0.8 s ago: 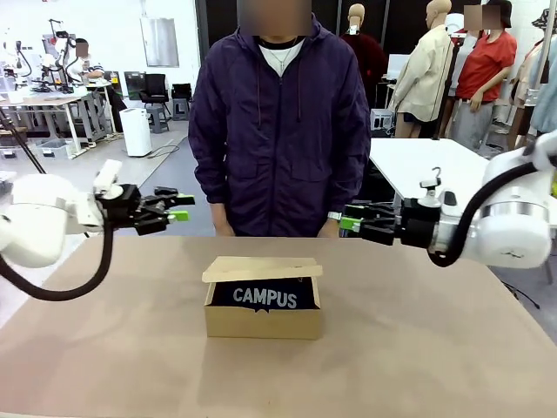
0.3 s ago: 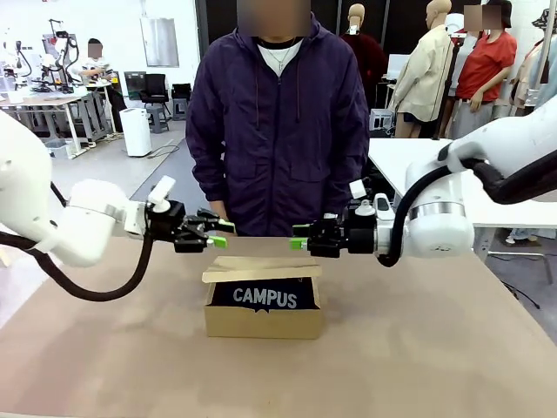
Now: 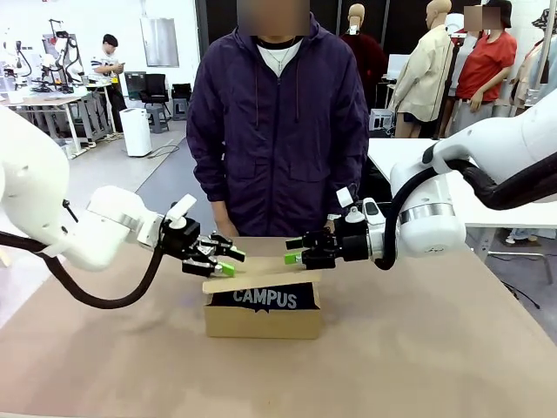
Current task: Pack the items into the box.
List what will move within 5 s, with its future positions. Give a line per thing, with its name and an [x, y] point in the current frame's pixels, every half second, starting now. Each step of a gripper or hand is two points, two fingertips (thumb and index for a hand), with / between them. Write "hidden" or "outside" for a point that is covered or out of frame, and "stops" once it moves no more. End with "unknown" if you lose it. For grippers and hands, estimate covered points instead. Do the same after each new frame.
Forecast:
hand on the left: [238, 239]/[231, 250] [237, 240]/[231, 251] [237, 240]/[231, 251] [236, 240]/[230, 251] [235, 240]/[230, 251] [240, 239]/[235, 250] [247, 239]/[241, 250] [232, 250]/[219, 267] [218, 260]/[197, 285] [235, 276]/[208, 302] [236, 284]/[217, 302]
hand on the right: [318, 244]/[324, 255] [319, 244]/[324, 255] [319, 244]/[324, 255] [320, 244]/[325, 256] [321, 245]/[327, 256] [325, 245]/[331, 256] [332, 244]/[338, 255] [321, 251]/[332, 268] [309, 258]/[326, 281] [297, 275]/[317, 297] [298, 285]/[308, 301]
robot's left gripper: [236, 271]/[246, 257] [232, 291]/[244, 278] [229, 292]/[242, 279] [209, 250]/[222, 237] [136, 195]/[147, 192] [82, 187]/[88, 189] stops
robot's right gripper: [286, 245]/[284, 258] [283, 274]/[284, 290] [283, 275]/[284, 292] [299, 239]/[300, 253] [386, 210]/[391, 207] [455, 232]/[461, 221] stops

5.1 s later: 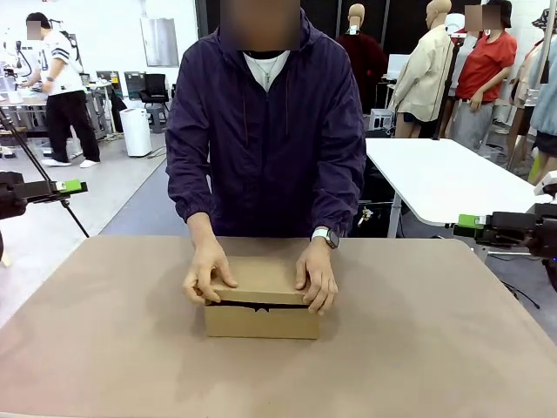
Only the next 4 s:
hand on the left: [235, 285]/[218, 300] [241, 286]/[223, 303] [247, 287]/[228, 305] [252, 288]/[233, 307] [252, 282]/[233, 302] [252, 233]/[246, 244] [242, 226]/[238, 235] [228, 233]/[225, 242] [215, 239]/[212, 249]
hand on the right: [298, 287]/[305, 301] [287, 284]/[296, 301] [275, 281]/[286, 301] [264, 278]/[277, 301] [269, 279]/[279, 300] [274, 228]/[276, 242] [285, 223]/[287, 236] [298, 233]/[301, 245] [311, 244]/[316, 254]

